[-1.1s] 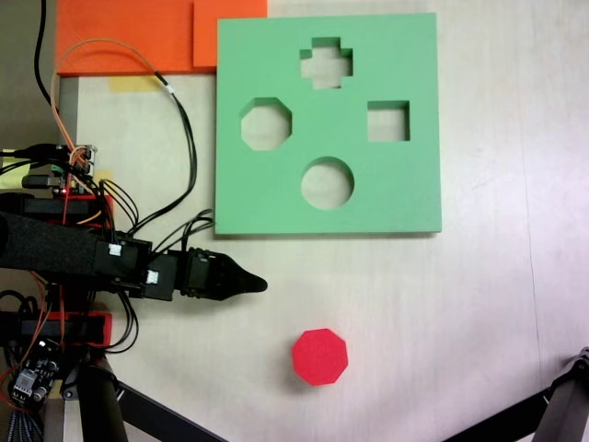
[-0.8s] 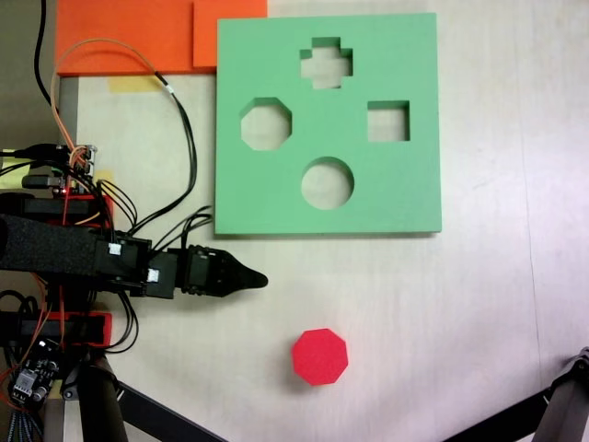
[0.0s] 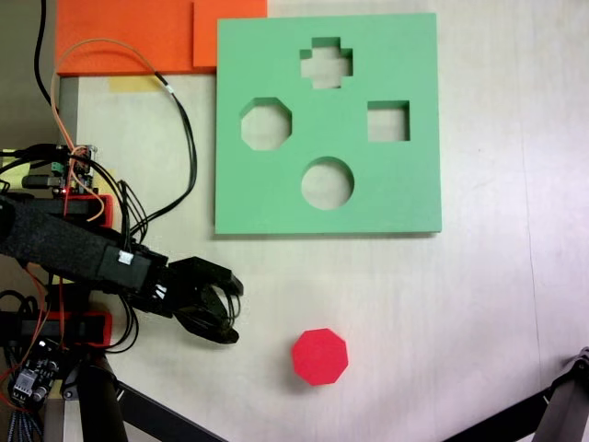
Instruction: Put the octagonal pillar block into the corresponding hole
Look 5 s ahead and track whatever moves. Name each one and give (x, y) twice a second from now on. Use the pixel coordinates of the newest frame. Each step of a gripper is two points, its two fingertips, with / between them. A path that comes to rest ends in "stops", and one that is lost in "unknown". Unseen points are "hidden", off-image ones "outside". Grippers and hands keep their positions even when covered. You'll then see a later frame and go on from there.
red octagonal pillar block: (319, 356) (319, 356) (319, 356) (319, 356) (319, 356) (323, 355) (317, 341) (297, 256) (280, 148) (271, 116) (264, 113)
black robot gripper: (236, 339)/(238, 318) (267, 372)/(272, 337) (297, 382)/(307, 335) (309, 385)/(319, 333) (315, 387)/(324, 332) (320, 382)/(325, 330) (310, 366)/(321, 316) (286, 282)/(295, 232) (275, 176)/(273, 125) (273, 145)/(258, 94) (267, 143)/(251, 92)

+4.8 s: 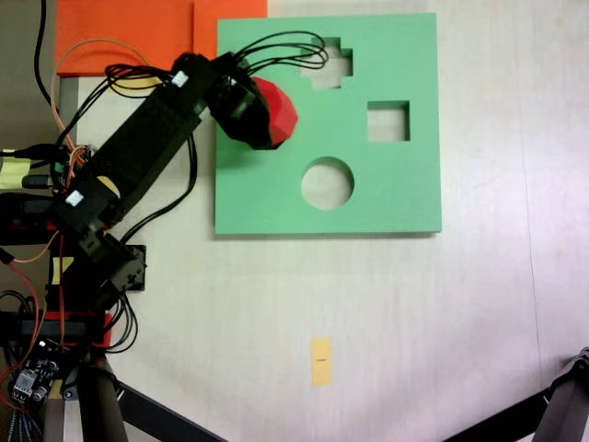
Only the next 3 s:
black robot gripper: (271, 143)/(251, 92) (261, 143)/(250, 92) (252, 143)/(255, 93) (256, 145)/(260, 94) (268, 147)/(258, 101) (294, 250)/(289, 239) (279, 270)/(277, 271)

